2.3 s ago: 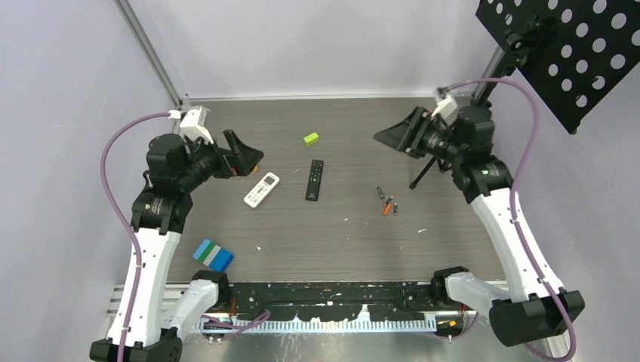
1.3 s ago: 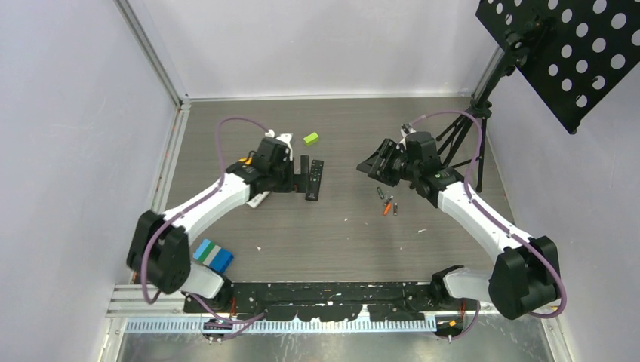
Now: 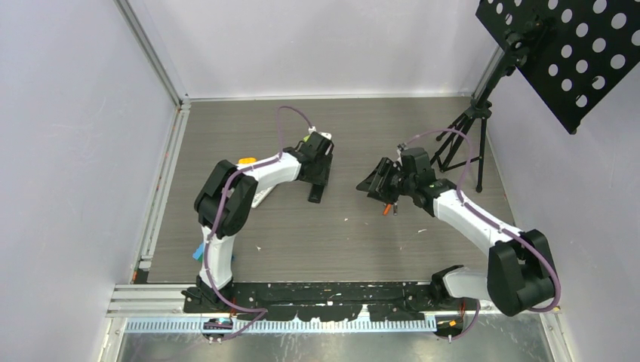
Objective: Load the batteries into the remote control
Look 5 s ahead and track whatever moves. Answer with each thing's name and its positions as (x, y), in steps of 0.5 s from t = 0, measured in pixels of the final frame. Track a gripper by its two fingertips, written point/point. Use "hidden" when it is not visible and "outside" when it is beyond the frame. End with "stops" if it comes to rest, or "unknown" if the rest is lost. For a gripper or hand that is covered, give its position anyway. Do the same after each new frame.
black remote control: (319, 182) (330, 167) (342, 151) (340, 150) (330, 162) (331, 171) (330, 176) (331, 175) (329, 155) (328, 146) (331, 144)
robot's left gripper: (317, 180)/(326, 182) (329, 168)/(337, 166) (342, 152)/(346, 147) (344, 146)/(346, 141) (332, 152)/(344, 145) (323, 166)/(333, 162) (328, 171)/(334, 168) (330, 168)/(332, 167) (325, 139)/(326, 138) (324, 135)/(325, 133) (326, 133)/(326, 131)
robot's right gripper: (358, 188)/(368, 194) (343, 180)/(351, 189) (338, 165)/(341, 175) (333, 156)/(332, 162) (322, 176)/(329, 177) (329, 198)/(339, 195) (327, 196)/(337, 192) (323, 191)/(340, 188) (339, 163)/(344, 174) (338, 146)/(336, 152) (332, 147)/(332, 148)

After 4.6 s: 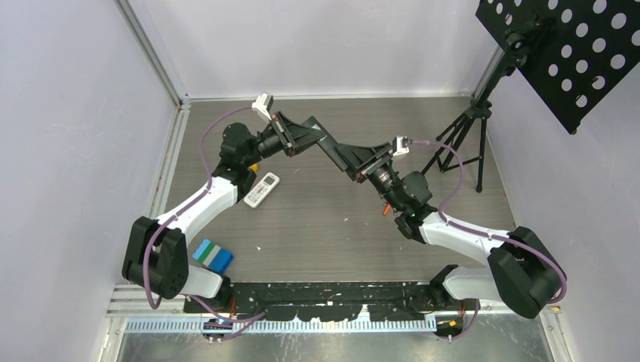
black remote control: (328, 145) (332, 144) (334, 148) (324, 140) (313, 131) (307, 147) (312, 182) (323, 206) (332, 225) stops
black battery cover: (339, 159) (343, 158) (344, 161) (338, 154) (338, 213) (398, 285) (404, 289) stops
robot's left gripper: (324, 134)/(324, 133) (326, 132)/(326, 131) (329, 136)/(330, 135) (325, 137)/(326, 135) (304, 120)/(304, 118) (302, 140)/(303, 138) (310, 174)/(312, 173) (335, 206)/(337, 206) (328, 217)/(334, 215) (303, 222)/(323, 217) (348, 254)/(363, 271)
robot's right gripper: (337, 145)/(335, 151) (333, 146)/(332, 148) (339, 152)/(338, 154) (339, 155)/(338, 157) (339, 164)/(340, 170) (340, 178)/(346, 186) (362, 200)/(375, 207) (375, 222)/(394, 228) (373, 228)/(391, 235) (385, 234)/(403, 241) (395, 232)/(410, 240)

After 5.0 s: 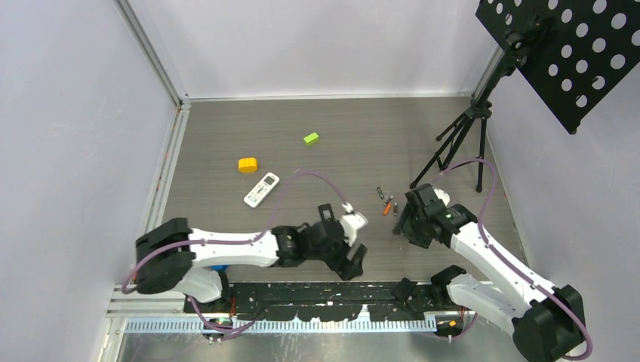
black battery cover: (404, 289) hidden hidden hidden (412, 280) (413, 280) (417, 282) (418, 280) stops
robot's left gripper: (347, 253)/(362, 270) (382, 272)/(390, 296) (393, 274)/(399, 298) (396, 268)/(401, 283) (387, 246)/(395, 257) (392, 263)/(398, 277) (399, 267)/(405, 284) (403, 259)/(409, 270) (383, 237)/(394, 248) (389, 247)/(400, 263) (414, 262)/(420, 278)
robot's right gripper: (395, 232)/(410, 240) (393, 233)/(407, 242) (393, 234)/(407, 243) (395, 234)/(407, 242) (398, 238)/(414, 249) (406, 250)/(425, 264) (409, 248)/(428, 263) (409, 244)/(426, 259) (406, 244)/(423, 260) (404, 230)/(418, 244) (415, 208)/(426, 222)

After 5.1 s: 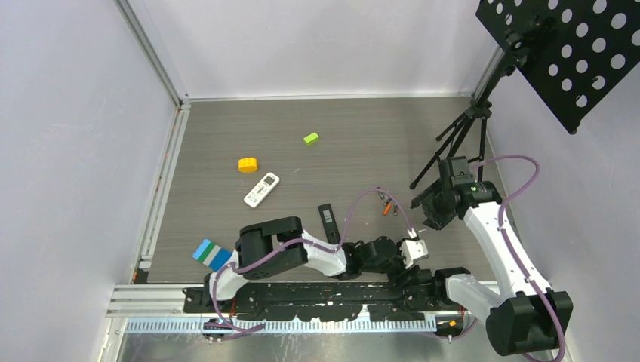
black battery cover: (421, 277) (422, 276) (422, 275) (423, 274) (423, 274) (423, 274) (423, 274) (416, 265) (399, 253) (383, 241) (381, 240)
robot's left gripper: (415, 265)/(421, 281) (424, 265)/(428, 276) (417, 251)/(422, 260) (398, 238)/(407, 253) (408, 257)/(412, 279) (420, 259)/(422, 281) (422, 265)/(423, 278) (408, 260)/(411, 272) (383, 241)/(390, 250) (358, 231)/(379, 245) (311, 201)/(337, 204)
robot's right gripper: (413, 208)/(425, 222) (411, 208)/(422, 222) (411, 208)/(422, 222) (409, 208)/(420, 222) (409, 208)/(420, 222) (409, 209)/(420, 222) (408, 208)/(419, 222) (408, 206)/(419, 220) (405, 209)/(416, 222) (397, 208)/(409, 218) (397, 211)/(410, 218)

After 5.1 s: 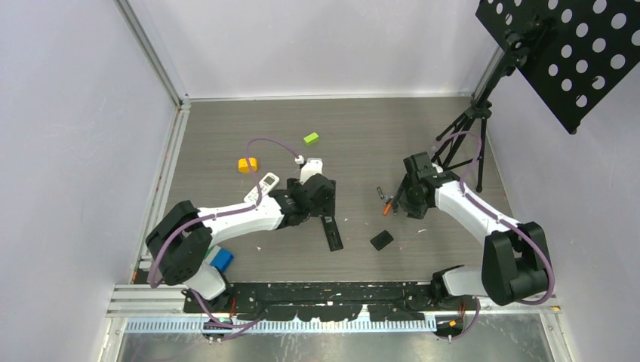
black remote control: (330, 227) (330, 227) (330, 227) (330, 227) (325, 224) (317, 219) (315, 214) (313, 212) stops
robot's left gripper: (304, 203)/(330, 204) (269, 192)/(297, 186) (258, 201)/(284, 192) (269, 208)/(292, 200) (298, 213)/(312, 202) (309, 202)/(314, 198) (316, 200)/(316, 199) (318, 196)/(319, 197) stops
robot's right gripper: (395, 208)/(408, 215) (336, 220)/(358, 219) (320, 235)/(340, 227) (328, 235)/(339, 232) (319, 227)/(330, 224) (313, 227)/(323, 224) (309, 223)/(330, 216) (354, 195)/(370, 196) (393, 213)/(401, 216) (392, 211)/(403, 214) (397, 207)/(397, 207)

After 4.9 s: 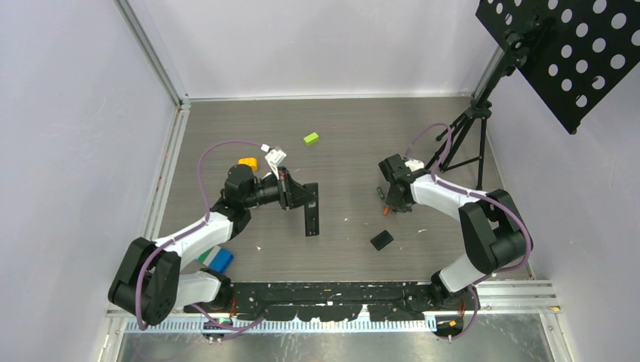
black remote control: (311, 209) (315, 198) (319, 189) (319, 185) (319, 183) (319, 182) (319, 179) (318, 177) stops
small dark battery: hidden hidden (345, 179) hidden hidden hidden hidden (325, 189) hidden hidden hidden
robot's left gripper: (316, 195)/(317, 196) (318, 184)/(319, 184) (318, 172)/(319, 171) (318, 170)/(319, 169) (318, 168)/(319, 166) (318, 166)/(319, 165) (318, 165)/(318, 164) (315, 159)/(315, 157) (311, 157)/(312, 156) stops
robot's right gripper: (396, 208)/(398, 209) (387, 192)/(387, 192) (344, 183)/(345, 183) (328, 192)/(329, 192) (325, 196)/(328, 195) (322, 198)/(329, 196) (326, 200)/(337, 196) (327, 194)/(344, 200) (313, 192)/(325, 201) (309, 181)/(318, 192) (312, 181)/(317, 188)

